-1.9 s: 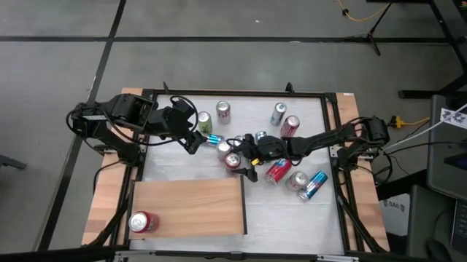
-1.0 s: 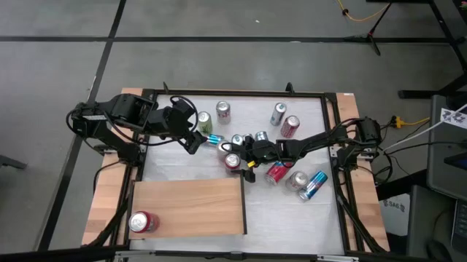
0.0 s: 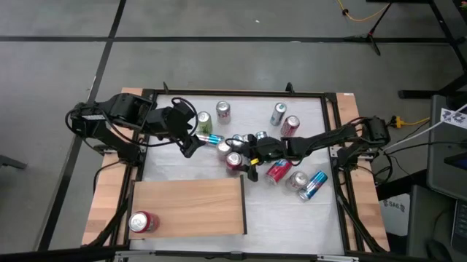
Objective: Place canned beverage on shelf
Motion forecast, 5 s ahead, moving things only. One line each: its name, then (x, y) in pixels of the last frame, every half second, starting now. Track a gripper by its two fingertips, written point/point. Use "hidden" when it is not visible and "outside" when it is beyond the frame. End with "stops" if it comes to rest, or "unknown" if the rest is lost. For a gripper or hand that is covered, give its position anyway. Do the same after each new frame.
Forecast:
red soda can: (233, 162) (236, 153) (232, 171) (227, 189) (224, 200) stops
robot's left gripper: (193, 128)/(205, 143) (192, 128)/(202, 145) (193, 133)/(199, 153) (194, 149)/(195, 171) (199, 164)/(198, 188) (209, 171)/(207, 196) (224, 180)/(220, 207) (239, 182)/(236, 208) (230, 185)/(227, 210) (230, 188)/(226, 213) (230, 190)/(226, 213)
robot's right gripper: (232, 166)/(233, 154) (236, 157)/(237, 143) (224, 170)/(223, 153) (223, 203)/(218, 186) (226, 209)/(221, 192) (226, 211)/(220, 190) (228, 210)/(221, 189) (250, 201)/(243, 179) (256, 199)/(249, 178) stops

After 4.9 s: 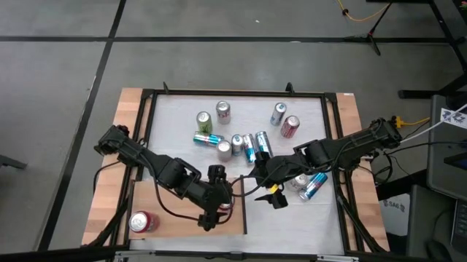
red soda can: (225, 201) (217, 197) (210, 194) (200, 192) (181, 199) (165, 204) (158, 201) (151, 197) (147, 195) stops
robot's left gripper: (230, 190)/(226, 213) (229, 193)/(226, 211) (226, 192)/(224, 209) (197, 179)/(198, 196) (172, 186)/(175, 204) (165, 193)/(167, 211) (157, 176)/(159, 192) (149, 180)/(153, 195) (146, 183)/(149, 198) stops

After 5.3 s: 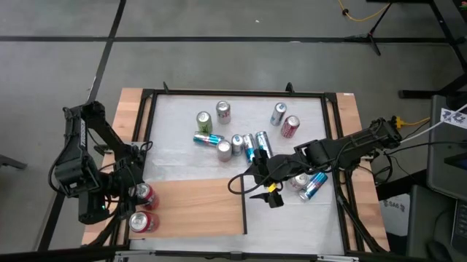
robot's left gripper: (144, 185)/(147, 201) (141, 185)/(144, 204) (141, 186)/(144, 205) (145, 181)/(147, 200) (150, 168)/(152, 186) (156, 160)/(158, 179) (153, 165)/(153, 184) (152, 165)/(153, 184) (150, 163)/(151, 180) (145, 167)/(147, 184) (148, 175)/(148, 192)

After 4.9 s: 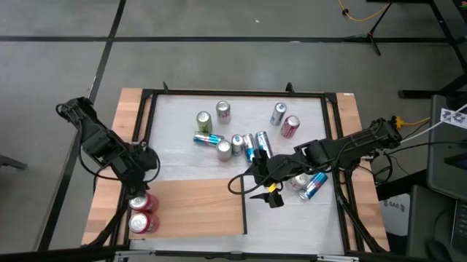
robot's left gripper: (148, 173)/(149, 190) (149, 173)/(151, 191) (159, 168)/(163, 184) (187, 153)/(192, 167) (192, 136)/(201, 146) (196, 134)/(206, 143) (199, 138)/(209, 148) stops
robot's right gripper: (250, 197)/(244, 175) (250, 197)/(244, 175) (253, 188)/(249, 166) (271, 162)/(273, 142) (283, 156)/(282, 137) (282, 165)/(279, 147) (281, 169)/(278, 152) (283, 175)/(278, 159) (287, 178)/(281, 162) (281, 173)/(276, 157) (278, 178)/(273, 162)

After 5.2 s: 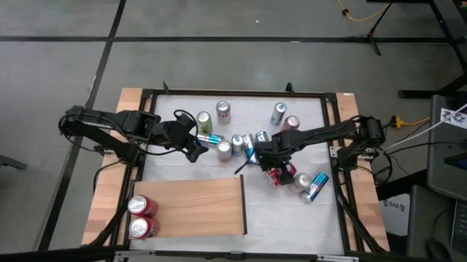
red soda can: (281, 175) (284, 176) (285, 172) (287, 168) (291, 149) (285, 134) (272, 124) (264, 121) (258, 122) (248, 131) (246, 136)
robot's left gripper: (199, 139)/(208, 149) (199, 140)/(208, 150) (199, 140)/(208, 151) (199, 140)/(208, 151) (199, 140)/(208, 151) (217, 126)/(223, 138) (248, 109)/(253, 120) (258, 109)/(262, 116) (254, 100)/(255, 106) (252, 113)/(254, 118) (251, 119)/(254, 125)
robot's right gripper: (279, 181)/(274, 165) (280, 188)/(274, 172) (281, 183)/(276, 169) (281, 178)/(276, 166) (289, 164)/(283, 152) (285, 136)/(275, 127) (273, 128)/(262, 122) (265, 129)/(254, 124) (259, 130)/(248, 127) (248, 137)/(237, 134) (247, 140)/(236, 138)

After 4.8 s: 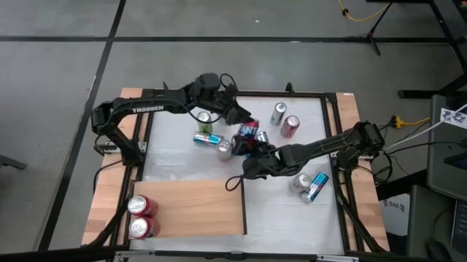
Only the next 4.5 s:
red soda can: (247, 133) (245, 139) (244, 142) (243, 145) (243, 146) (243, 147) (243, 147) (243, 148) (241, 149) (239, 150)
robot's left gripper: (251, 116)/(254, 122) (249, 124)/(252, 130) (247, 129)/(248, 134) (248, 134)/(250, 140) (249, 136)/(248, 145) (249, 136)/(248, 144) (250, 136)/(247, 147) (248, 138)/(248, 146) (246, 141)/(247, 147) (243, 144)/(246, 148)
robot's right gripper: (247, 138)/(236, 136) (247, 143)/(235, 141) (246, 146)/(235, 146) (244, 148)/(233, 148) (243, 150)/(232, 149) (243, 150)/(232, 150) (243, 150)/(232, 150) (242, 153)/(231, 153) (242, 153)/(231, 153) (241, 155)/(230, 156)

